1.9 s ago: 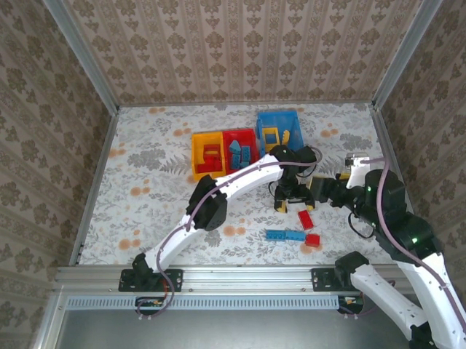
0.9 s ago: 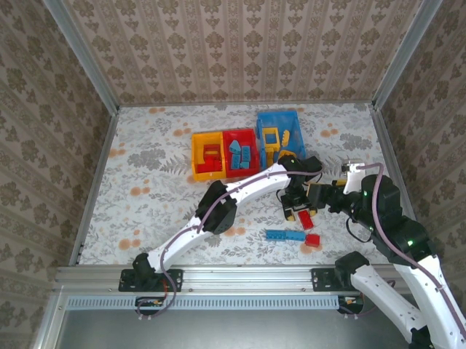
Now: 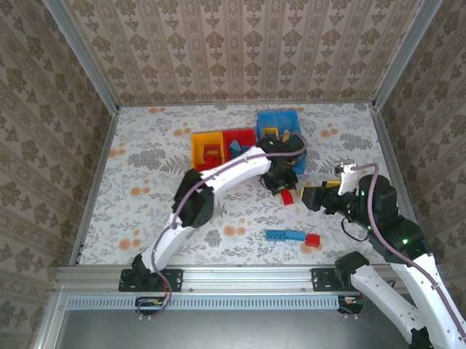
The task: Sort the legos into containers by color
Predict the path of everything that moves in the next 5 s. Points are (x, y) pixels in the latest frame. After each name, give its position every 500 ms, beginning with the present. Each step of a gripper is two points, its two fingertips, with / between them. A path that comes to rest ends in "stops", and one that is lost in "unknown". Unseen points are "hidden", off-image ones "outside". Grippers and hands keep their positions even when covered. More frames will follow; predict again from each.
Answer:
long red lego brick: (287, 196) (213, 156) (206, 150) (203, 153) (200, 152) (200, 152) (200, 152) (200, 152) hidden hidden hidden
blue lego brick: (275, 235) (275, 235) (275, 235) (275, 235) (275, 235) hidden hidden hidden hidden (280, 140) (272, 144)
robot's left gripper: (281, 194)/(288, 192) (207, 155)/(214, 152) (200, 146)/(207, 145) (196, 150)/(208, 149) (199, 151)/(215, 150) (172, 178)/(190, 172) (176, 182)/(192, 175) (179, 183)/(195, 176) (208, 167)/(223, 164) (236, 155)/(251, 155) (238, 155)/(252, 155)
robot's right gripper: (302, 187)/(322, 184) (263, 187)/(280, 178) (250, 179)/(267, 171) (255, 186)/(273, 178) (260, 225)/(276, 209) (266, 236)/(273, 214) (277, 243)/(281, 223) (275, 237)/(277, 229) (280, 175)/(287, 170) (277, 136)/(284, 135) (280, 142)/(287, 141)

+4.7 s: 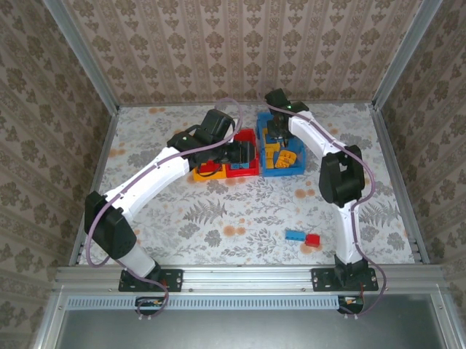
blue lego brick: (280, 140) (266, 146) (252, 151) (239, 155) hidden (235, 156) stops
small red lego brick: (312, 240) (312, 240) (312, 240) (312, 240) (312, 240) (312, 240) (313, 240) (314, 240) (316, 241) (311, 212) hidden
robot's left gripper: (237, 155)/(252, 154) (238, 155)/(253, 155) (208, 155)/(223, 152) (197, 156)/(212, 153) (207, 159)/(223, 157) (279, 192)/(289, 205) (316, 217)/(319, 238) (311, 230)/(312, 250) (310, 236)/(311, 248) (315, 228)/(316, 235) (243, 151)/(250, 154)
robot's right gripper: (277, 135)/(285, 134) (279, 141)/(286, 140) (244, 137)/(252, 136) (235, 152)/(244, 152) (234, 141)/(249, 140) (307, 153)/(330, 155) (325, 173)/(352, 175) (328, 175)/(354, 178) (327, 177)/(352, 181) (326, 177)/(350, 181) (288, 154)/(311, 152)

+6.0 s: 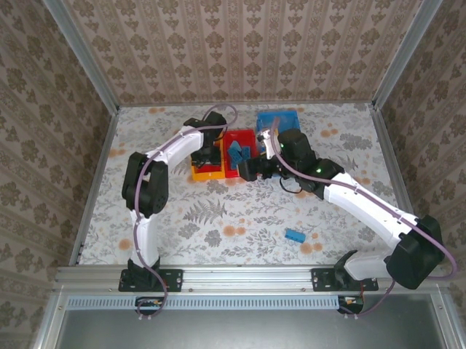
blue lego brick: (295, 236) (295, 236) (295, 236) (295, 237) (291, 228) (263, 187) (246, 152) stops
robot's left gripper: (200, 164)/(213, 165) (201, 159)/(219, 160) (195, 166)/(214, 166) (196, 165)/(215, 165) (193, 169)/(211, 168) (186, 159)/(205, 157) (185, 154)/(204, 152) (186, 154)/(206, 152) (163, 159)/(188, 151) (130, 186)/(156, 172) (131, 187)/(158, 183)
robot's right gripper: (239, 166)/(258, 158) (266, 191)/(288, 186) (279, 233)/(305, 225) (289, 240)/(306, 233) (293, 236)/(299, 234) (250, 173)/(256, 172) (242, 141)/(248, 141) (237, 143)/(247, 141) (256, 126)/(285, 122) (324, 184)/(354, 188) (330, 175)/(356, 181)

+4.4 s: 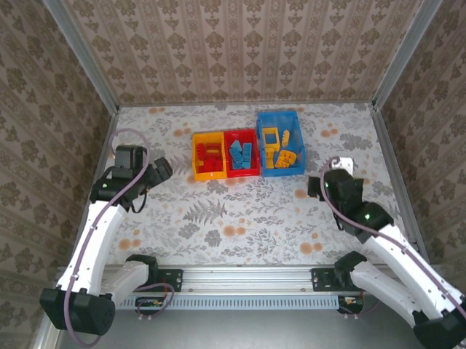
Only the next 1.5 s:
robot's left gripper: (138, 181)/(163, 168) (130, 191)/(157, 187) (137, 168)/(162, 167) (136, 170)/(161, 167)
robot's right gripper: (316, 177)/(347, 179) (330, 182)/(357, 188) (324, 163)/(349, 168) (317, 156)/(342, 159)

